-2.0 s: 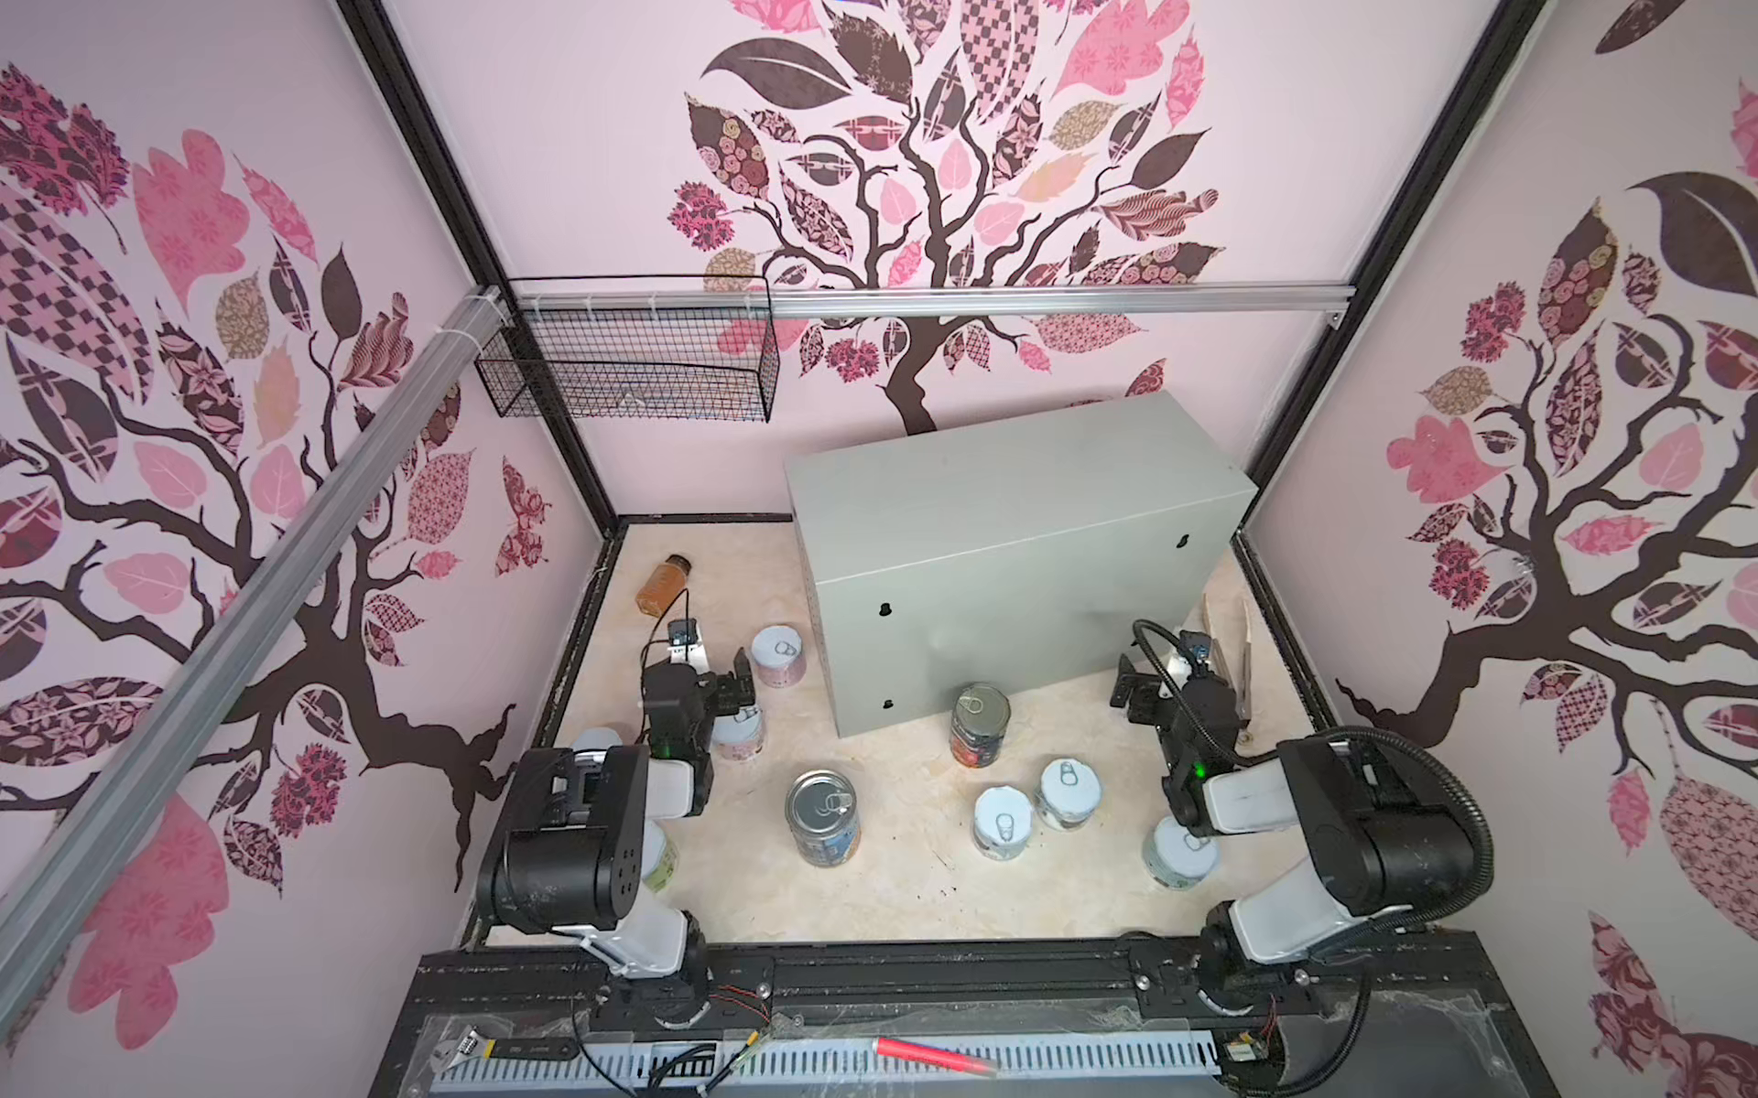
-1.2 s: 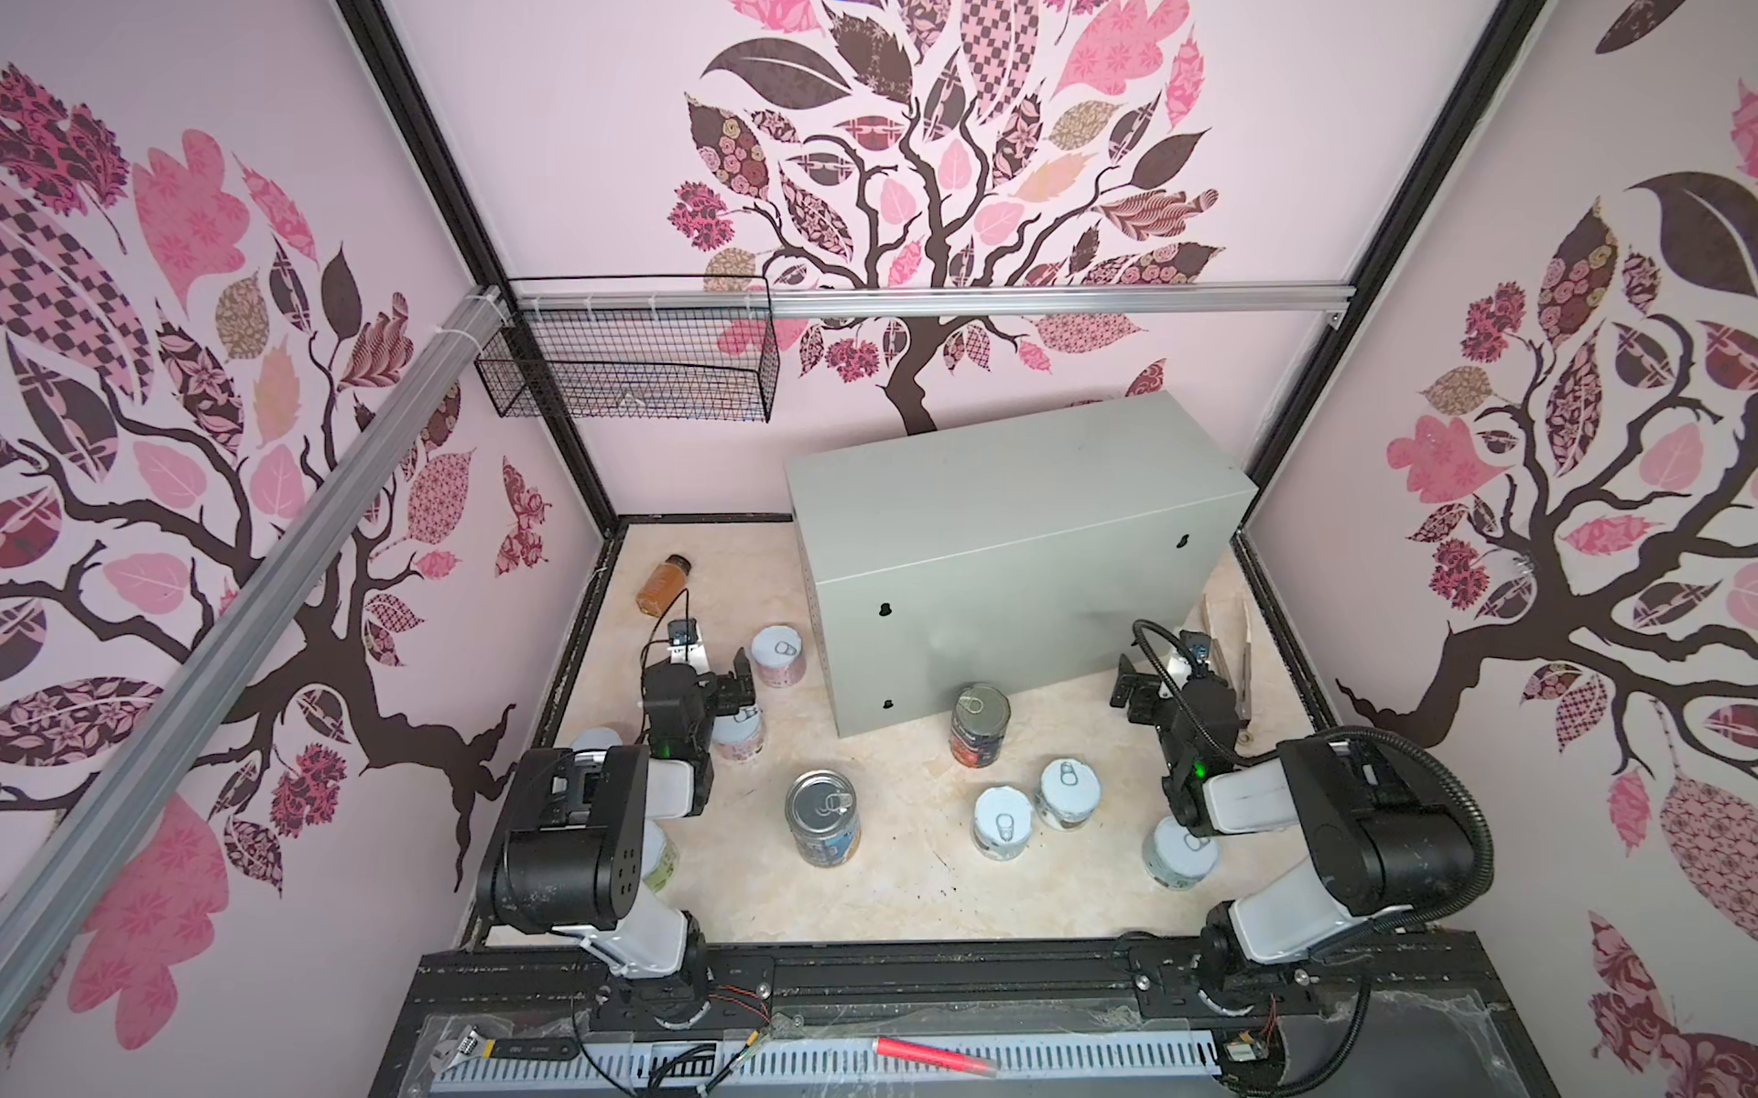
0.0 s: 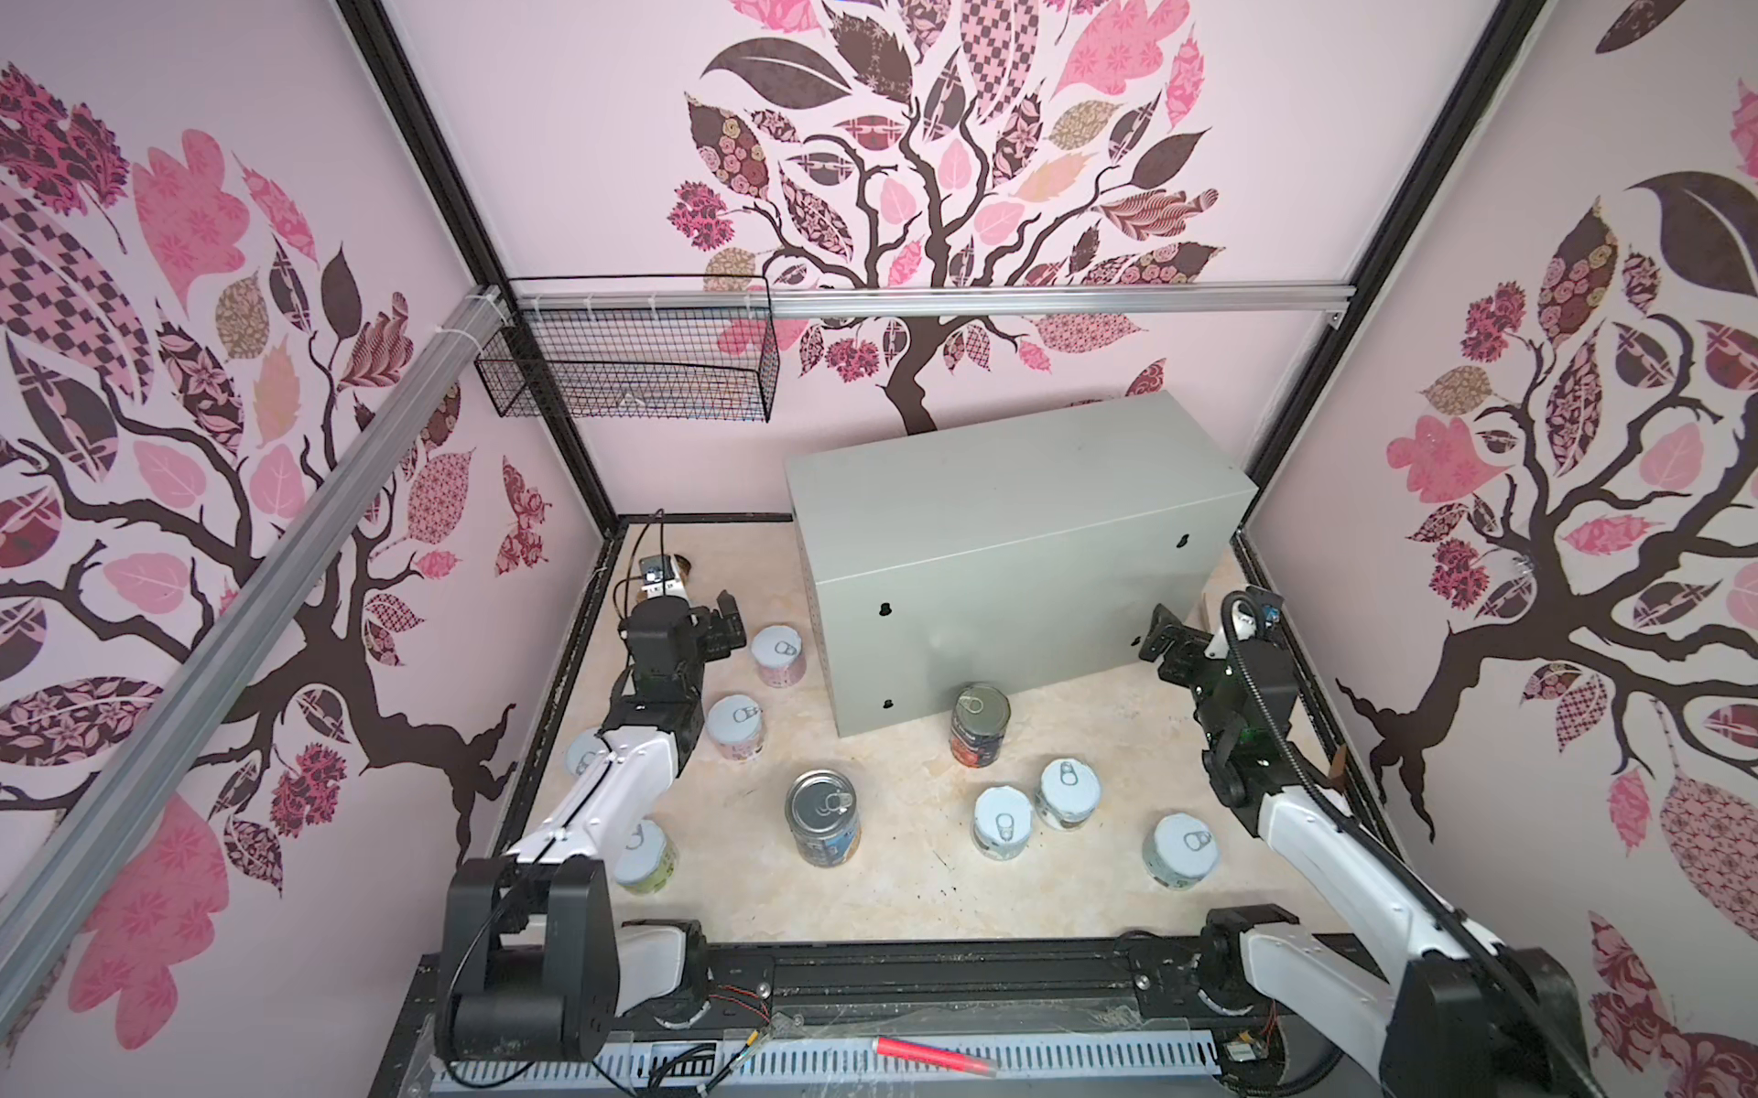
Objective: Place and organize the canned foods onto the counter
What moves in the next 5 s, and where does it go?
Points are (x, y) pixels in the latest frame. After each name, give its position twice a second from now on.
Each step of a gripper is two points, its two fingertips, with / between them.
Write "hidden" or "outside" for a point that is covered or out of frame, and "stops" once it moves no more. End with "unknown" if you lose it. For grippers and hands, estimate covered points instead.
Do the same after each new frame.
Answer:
dark blue tomato can: (978, 725) (978, 725) (978, 725) (978, 725) (978, 725) (978, 727) (978, 730) (981, 730) (990, 732) (1013, 716) (1057, 664)
robot's left gripper: (659, 610)/(728, 595) (703, 662)/(779, 649) (707, 724)/(783, 710) (731, 762)/(799, 740) (730, 754)/(793, 734) (736, 750)/(800, 731) (744, 750)/(808, 733) (746, 750)/(810, 733) (757, 749)/(819, 734) (747, 725)/(814, 716) (729, 704)/(805, 710)
robot's right gripper: (1159, 608)/(1227, 629) (1073, 675)/(1133, 677) (995, 779)/(1051, 750) (975, 787)/(1032, 760) (958, 764)/(1017, 738) (949, 741)/(1008, 720) (943, 722)/(1000, 708) (949, 718)/(998, 706) (960, 729)/(1008, 712) (981, 715)/(1033, 697) (1026, 661)/(1086, 642)

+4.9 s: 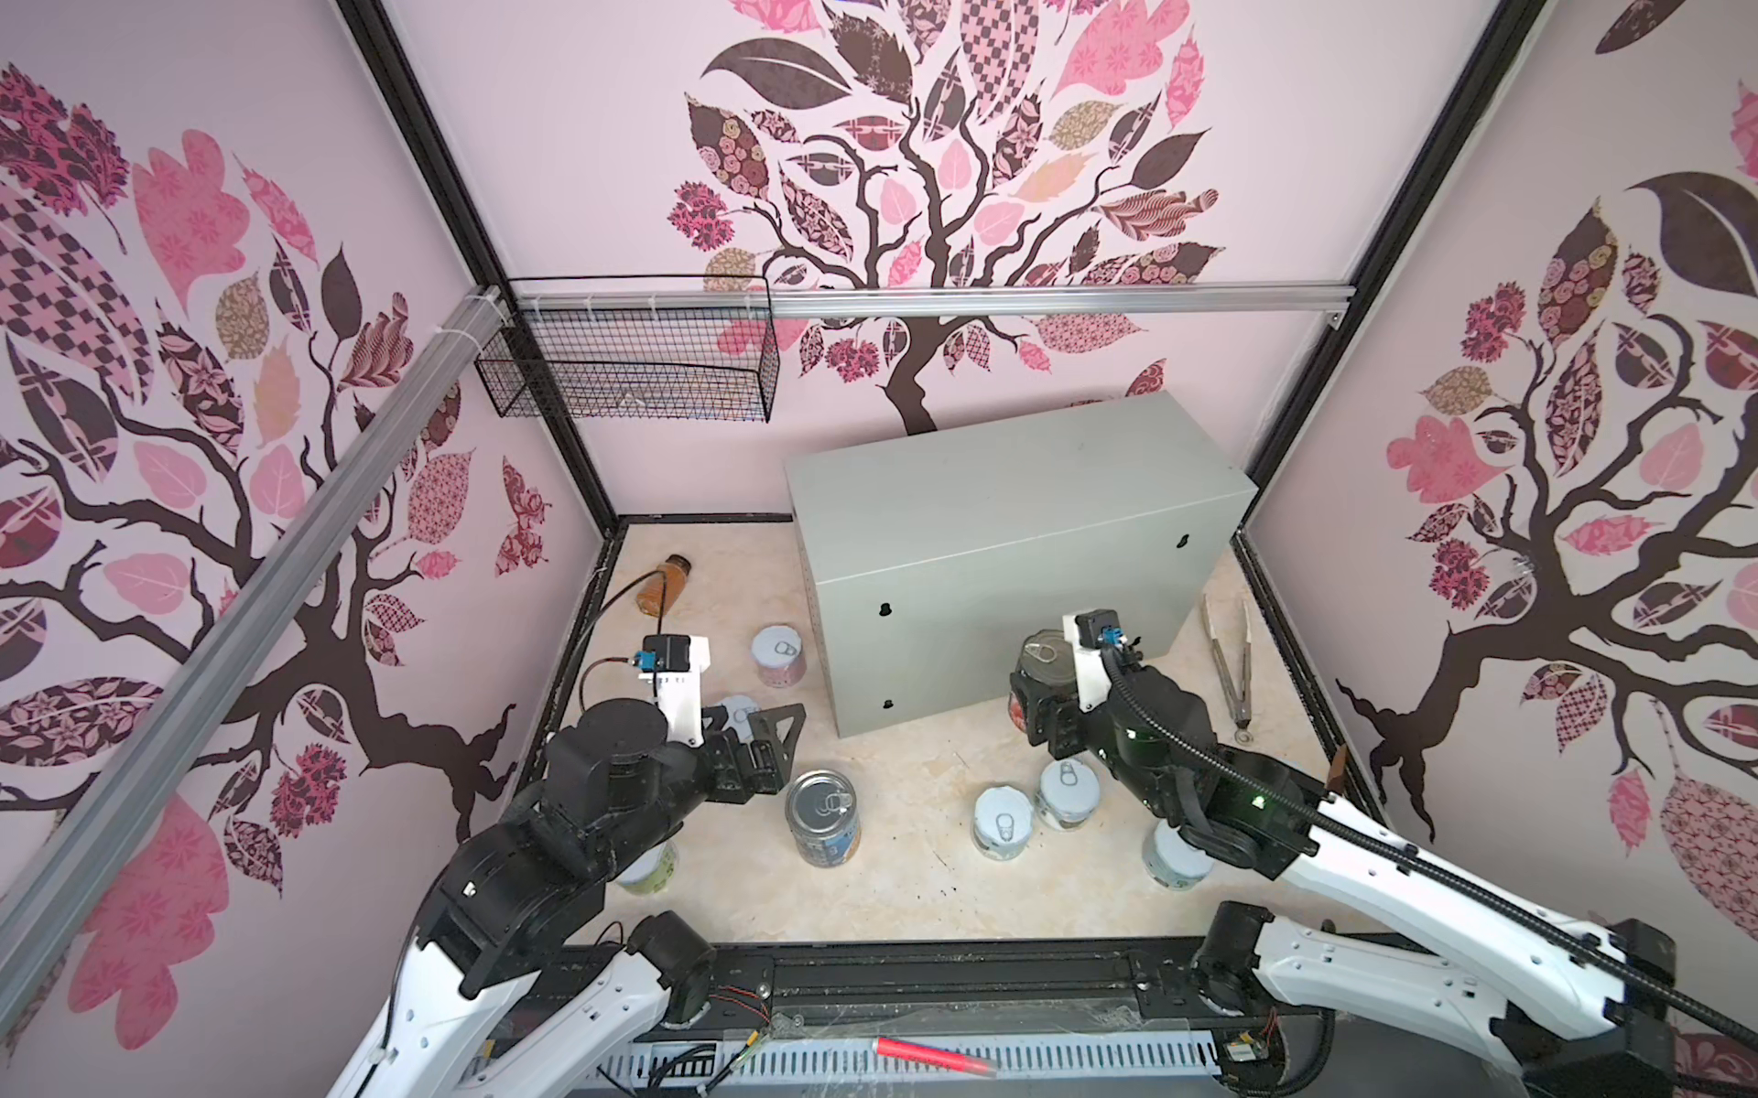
dark blue tomato can: (1044, 681) (1110, 598) (1127, 504) (1125, 445) (1125, 414) (1132, 394) stops
robot's left gripper: (732, 711)/(806, 713) (739, 709)/(815, 725) (760, 698)/(834, 717) (748, 703)/(824, 719) (750, 717)/(825, 730) (755, 720)/(830, 733) (755, 718)/(830, 731) (753, 719)/(828, 732) (741, 723)/(818, 739) (752, 733)/(827, 747) (766, 753)/(840, 762)
robot's right gripper: (1014, 676)/(1071, 657) (1073, 590)/(1144, 572) (1122, 479)/(1199, 473) (1101, 431)/(1166, 435) (1094, 394)/(1156, 397) (1111, 369)/(1171, 373) (1106, 368)/(1164, 371) (1087, 373)/(1161, 375) (1124, 351)/(1206, 354) (1131, 428)/(1210, 433) (1083, 570)/(1145, 569)

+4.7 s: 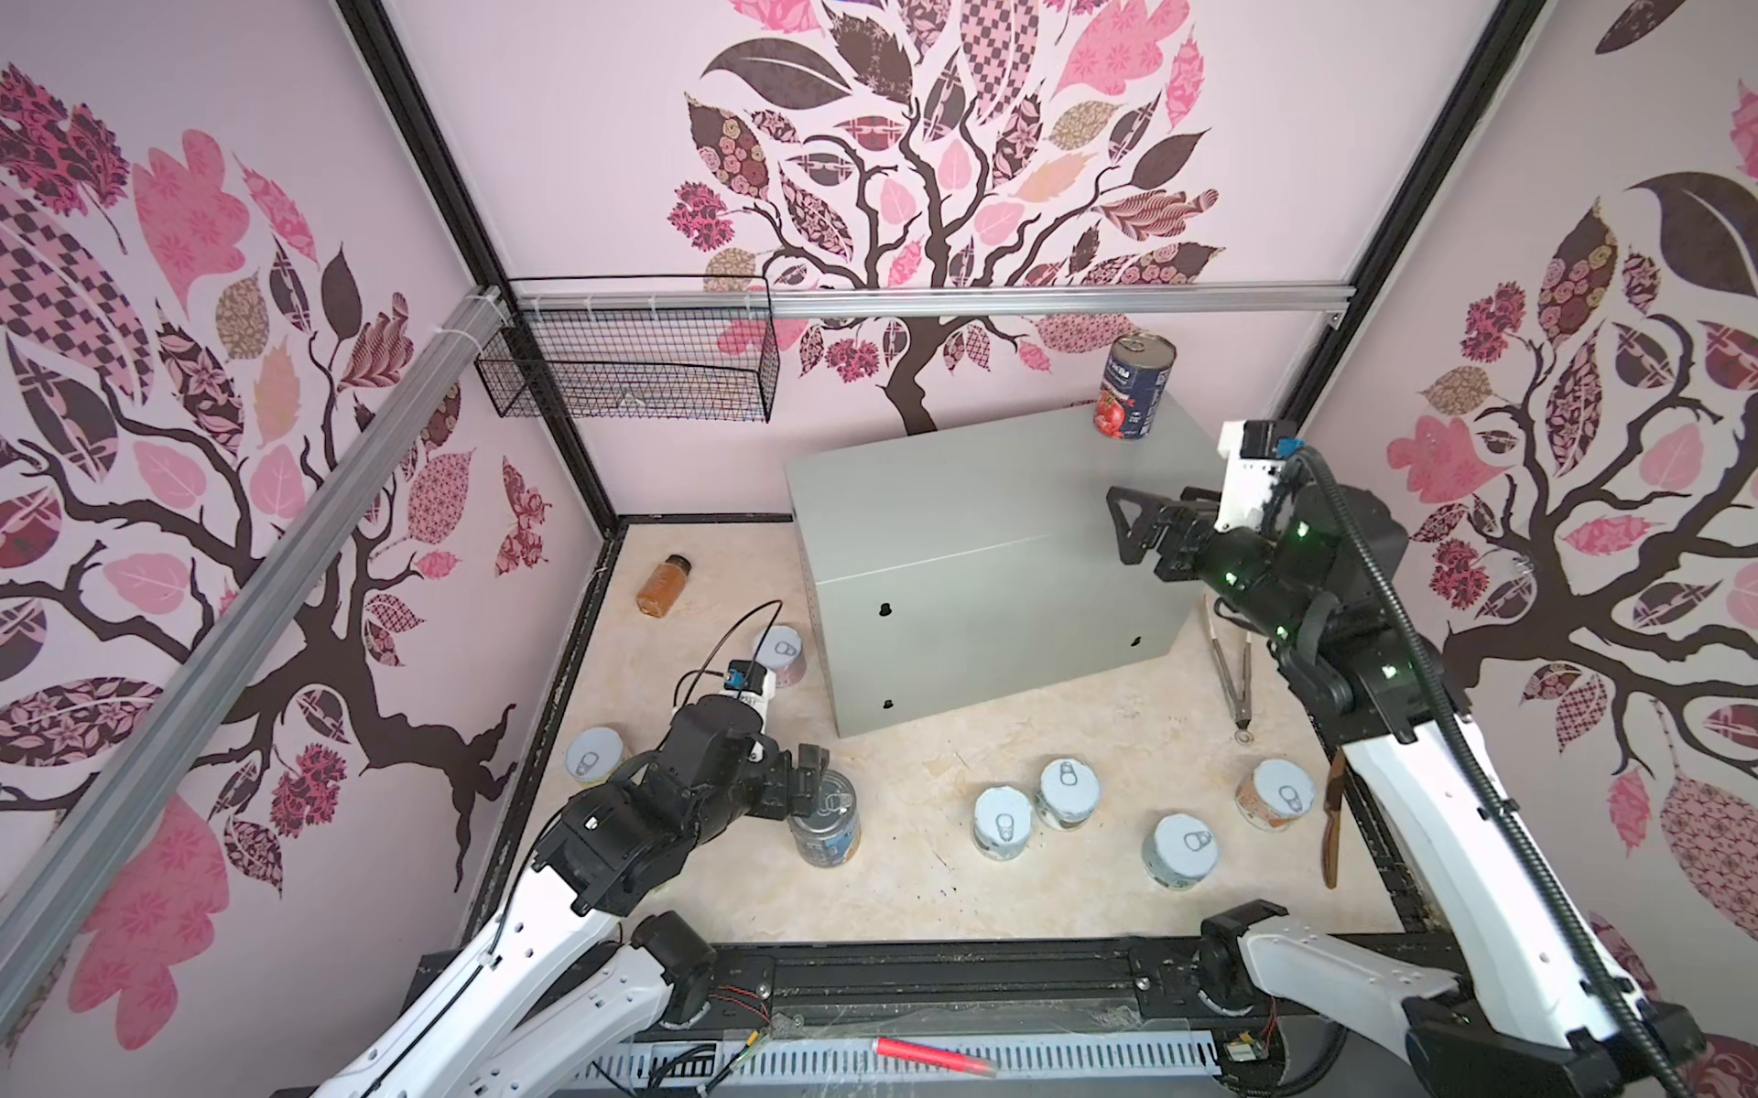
large blue soup can: (821, 815) (827, 814) (833, 813) (852, 811) (867, 819) stops
robot's left gripper: (752, 748)/(827, 758) (776, 773)/(849, 784) (779, 792)/(851, 800) (812, 791)/(879, 802) (851, 781)/(916, 795) (842, 776)/(908, 792) (831, 794)/(895, 817) (839, 805)/(901, 838) (848, 802)/(909, 837) (852, 791)/(913, 825) (848, 786)/(909, 820)
robot's right gripper: (1111, 491)/(1183, 492) (1075, 590)/(1132, 589) (1054, 616)/(1108, 610) (1044, 618)/(1099, 612) (1041, 618)/(1097, 613) (1040, 617)/(1096, 612) (1040, 617)/(1096, 611) (1039, 618)/(1096, 612) (1038, 621)/(1094, 613) (1039, 634)/(1094, 627) (1041, 641)/(1095, 631)

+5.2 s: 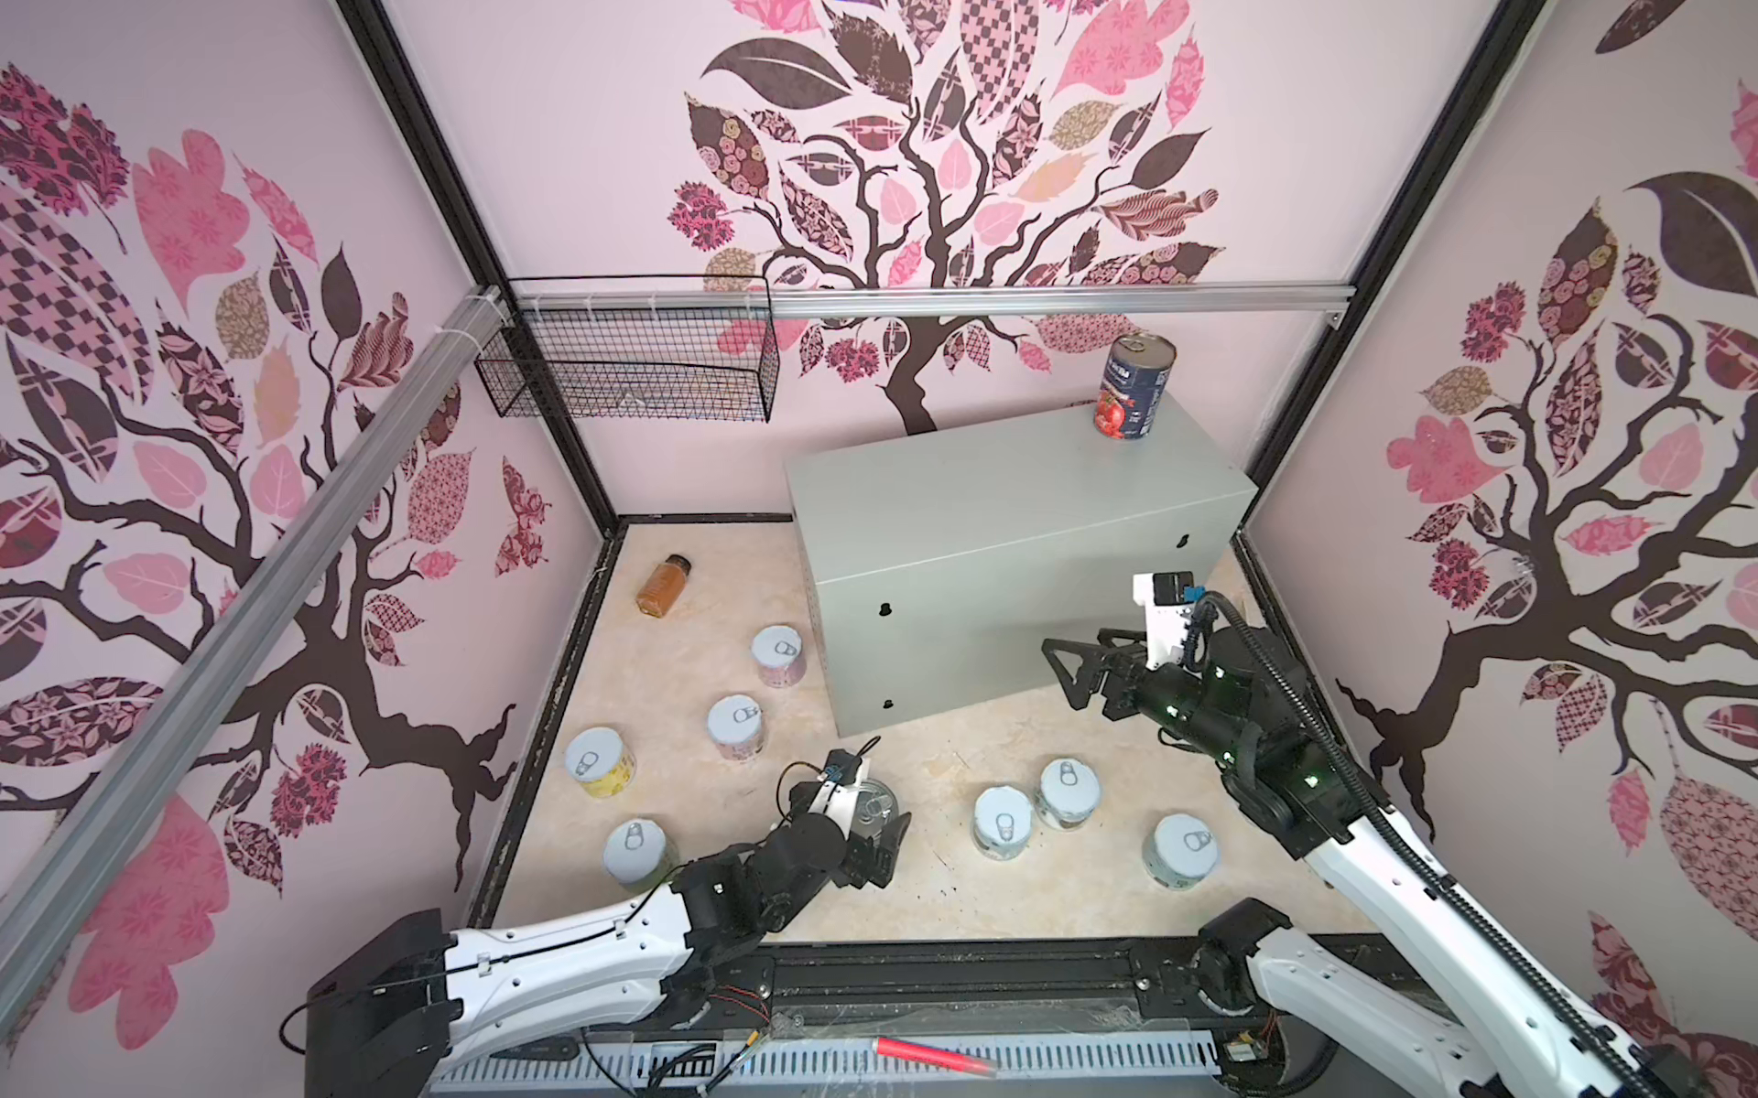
large blue soup can: (865, 826) (873, 817) (897, 796) (920, 789) (923, 785) (918, 783) (921, 747) (935, 697) (959, 626) (979, 546) (1016, 481)
robot's left gripper: (847, 787)/(909, 820) (850, 773)/(913, 800) (879, 760)/(937, 788) (905, 752)/(965, 787) (912, 749)/(965, 782) (904, 746)/(957, 783) (912, 692)/(971, 737) (924, 637)/(987, 693) (954, 583)/(1016, 637) (959, 484)/(1025, 526) (1003, 425)/(1067, 462)
robot's right gripper: (1043, 645)/(1097, 634) (1042, 650)/(1095, 639) (1042, 651)/(1095, 639) (1042, 651)/(1095, 639) (1042, 651)/(1095, 639) (1048, 660)/(1101, 647) (1056, 674)/(1109, 660) (1052, 689)/(1104, 675) (1048, 701)/(1098, 687) (1041, 708)/(1088, 692) (1037, 716)/(1080, 699)

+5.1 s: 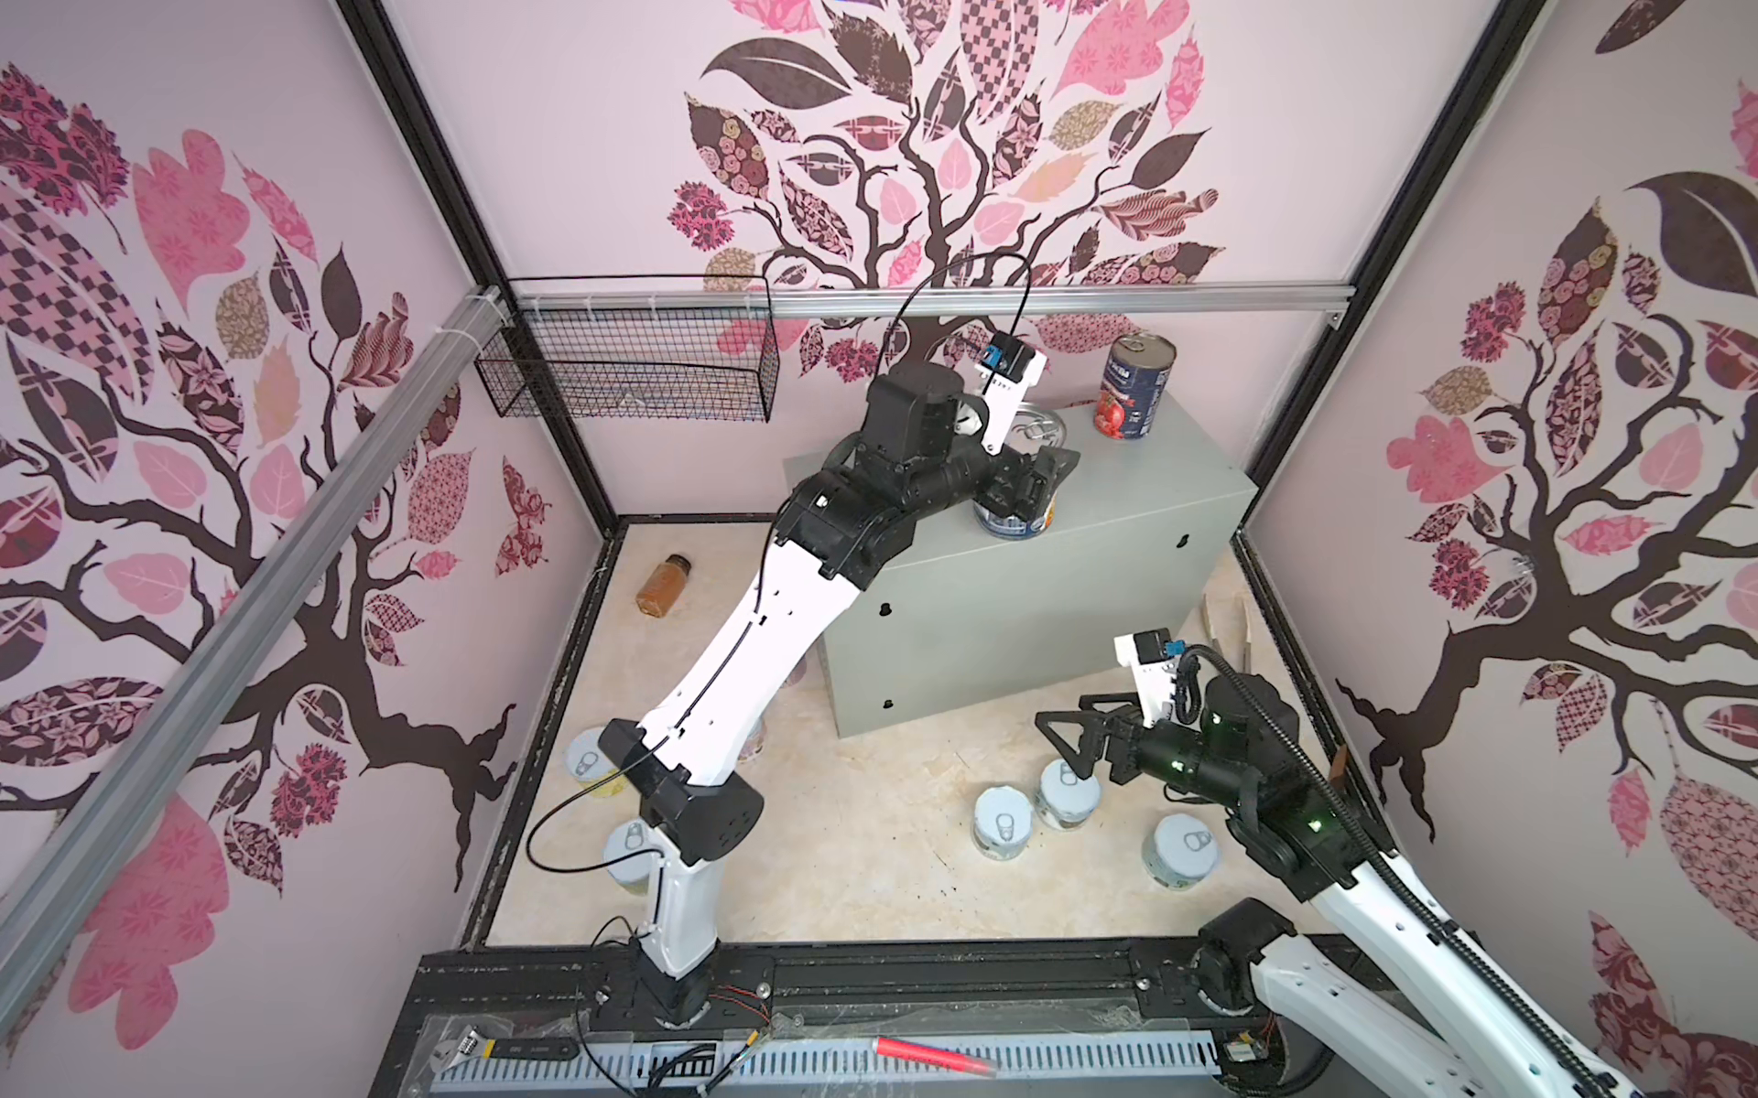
robot's left gripper: (1006, 417)/(1069, 454) (1024, 416)/(1084, 448) (1020, 401)/(1083, 437) (1019, 351)/(1092, 393) (886, 353)/(981, 386) (782, 503)/(874, 521) (726, 620)/(814, 633) (732, 679)/(814, 689) (751, 692)/(828, 704) stops
robot's right gripper: (1036, 719)/(1078, 702) (1023, 733)/(1064, 715) (1019, 737)/(1060, 719) (1038, 729)/(1082, 709) (1072, 686)/(1127, 665) (1074, 594)/(1138, 575) (1049, 531)/(1121, 511) (1009, 476)/(1083, 459) (1003, 436)/(1079, 424) (984, 420)/(1058, 408) (986, 418)/(1052, 406)

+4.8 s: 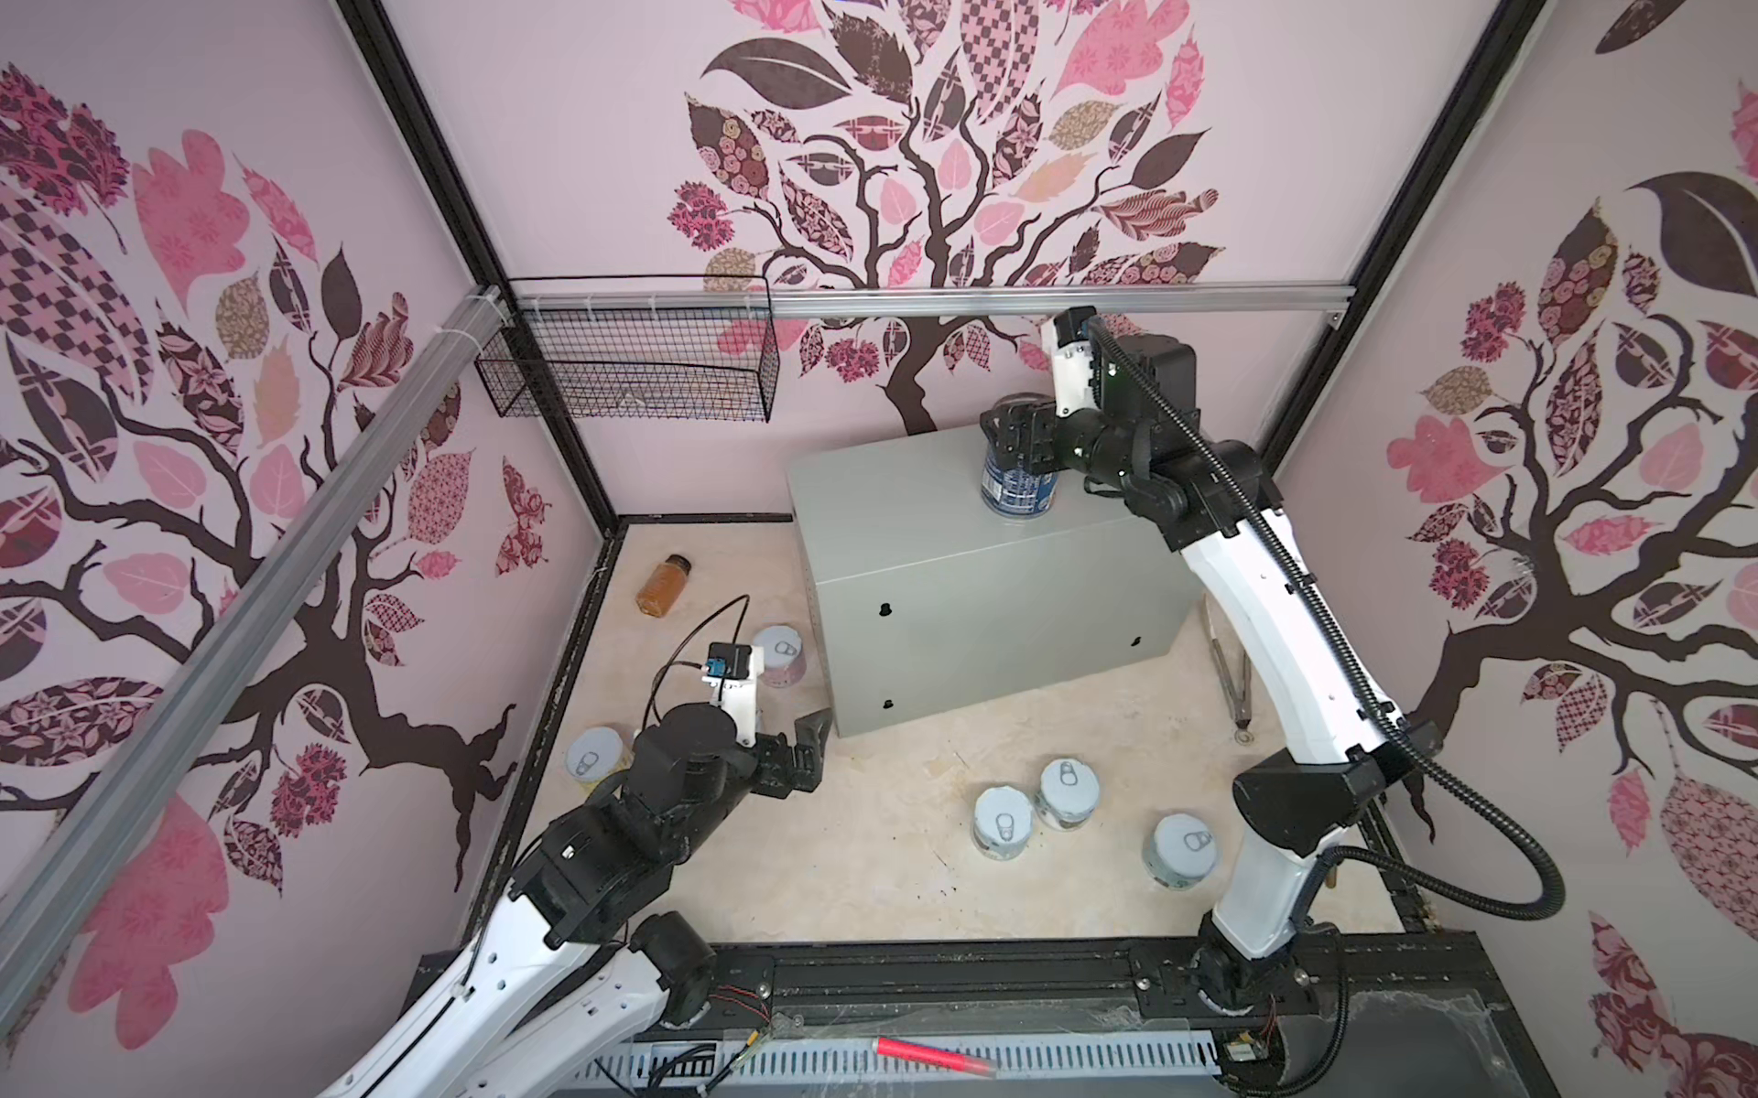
large blue soup can: (1022, 453) (1075, 447) (1129, 442) (1181, 435) (1177, 430) stops
robot's right gripper: (985, 418)/(1051, 407) (997, 417)/(1063, 407) (1099, 401)/(1170, 402) (1164, 389)/(1236, 398) (1150, 387)/(1219, 396) (1145, 379)/(1213, 388) (1138, 378)/(1207, 385) (1132, 373)/(1209, 381) (1135, 365)/(1213, 375) (1172, 336)/(1257, 348) (1138, 431)/(1220, 434)

